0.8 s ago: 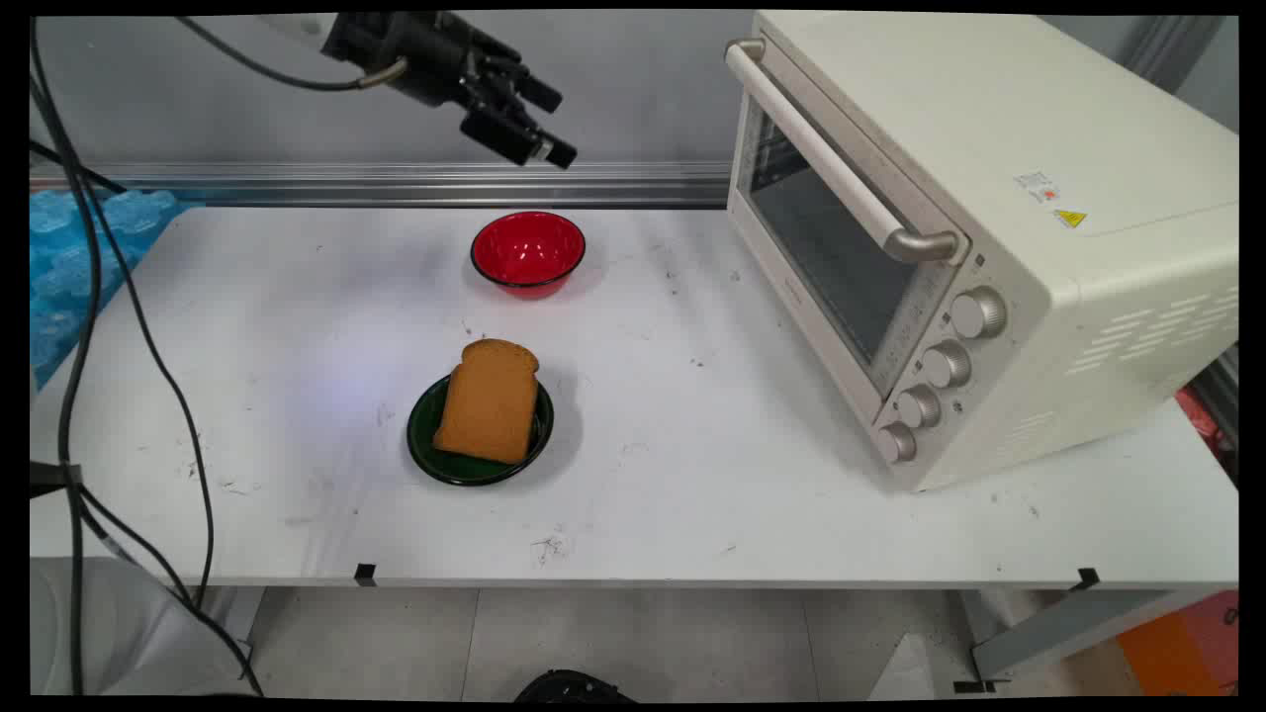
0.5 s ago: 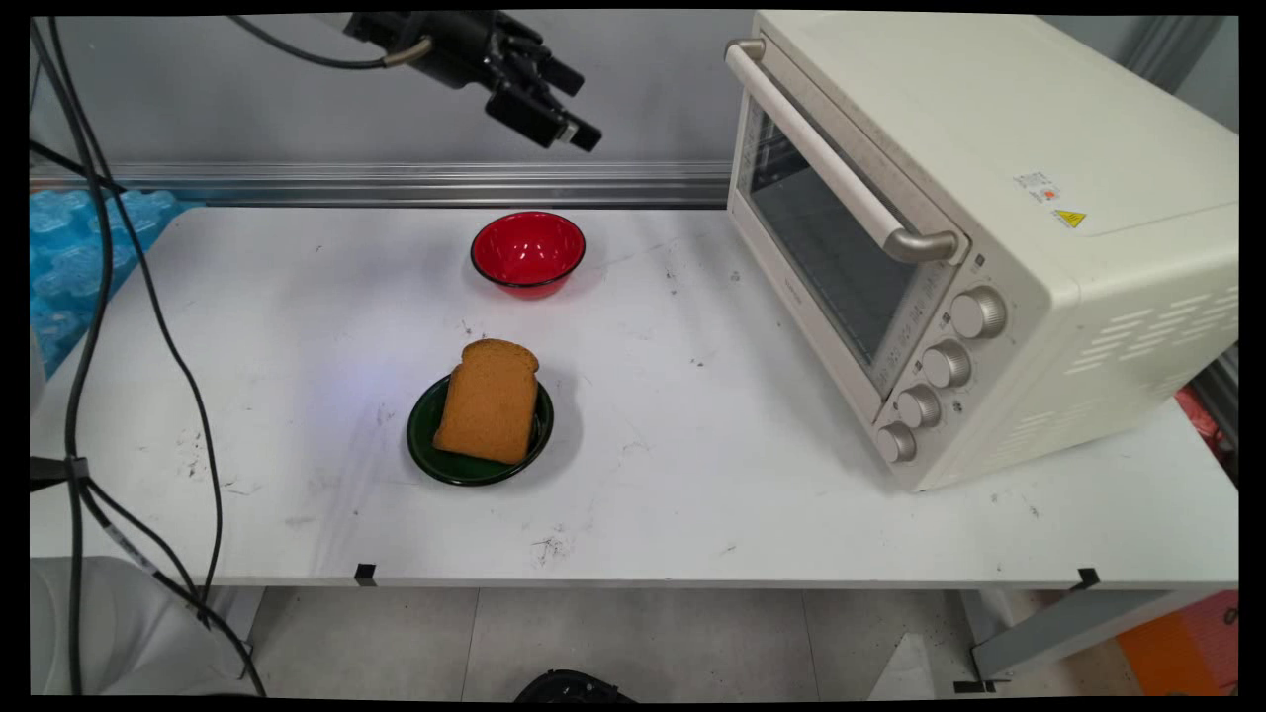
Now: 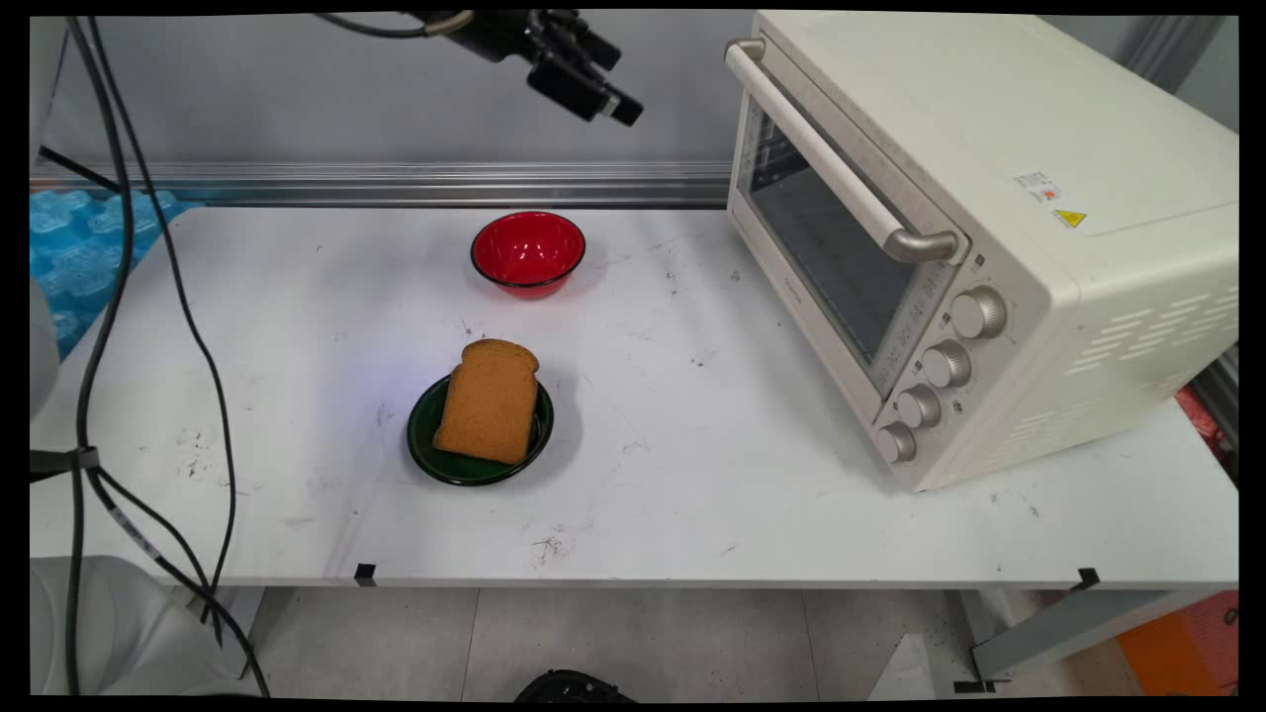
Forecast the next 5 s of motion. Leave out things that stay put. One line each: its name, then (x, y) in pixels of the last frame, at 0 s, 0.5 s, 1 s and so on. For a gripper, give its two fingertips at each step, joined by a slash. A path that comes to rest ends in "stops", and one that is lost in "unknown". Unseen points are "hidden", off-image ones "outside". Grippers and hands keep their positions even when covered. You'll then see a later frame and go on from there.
toaster oven door with glass window: (833, 216) (833, 216) (833, 216) (833, 216) (833, 216) (833, 216) (828, 218) (813, 225) (790, 236) (765, 250) (742, 265)
black robot gripper: (639, 115)/(617, 59) (708, 79)/(686, 37) (754, 71)/(731, 37) (798, 64)/(775, 38) (797, 83)/(789, 61) (793, 103)/(801, 85) (783, 120)/(803, 105) (758, 140)/(781, 127) (724, 169)/(749, 159) (684, 200)/(708, 190) (649, 227)/(675, 218)

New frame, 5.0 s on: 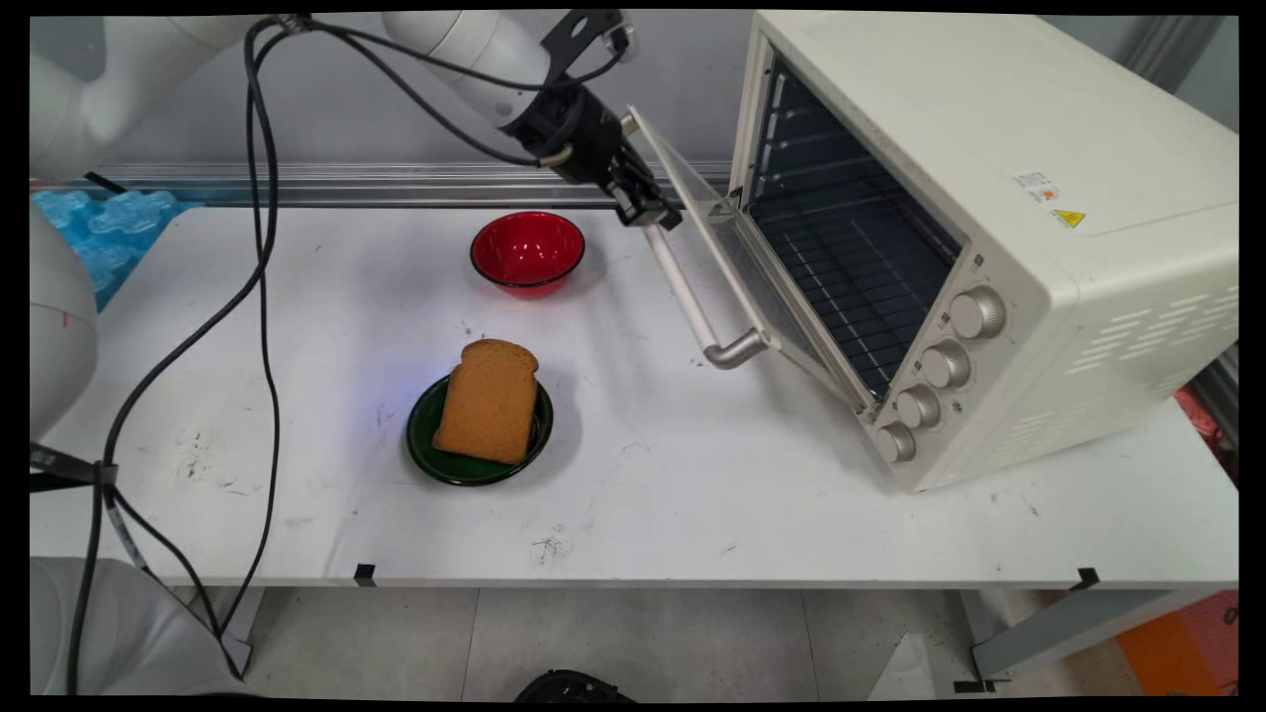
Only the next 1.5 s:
toaster oven door with glass window: (742, 265) (731, 274) (723, 284) (718, 291)
black robot gripper: (649, 227)/(675, 218) (632, 246)/(660, 236) (619, 266)/(646, 255) (611, 279)/(637, 267)

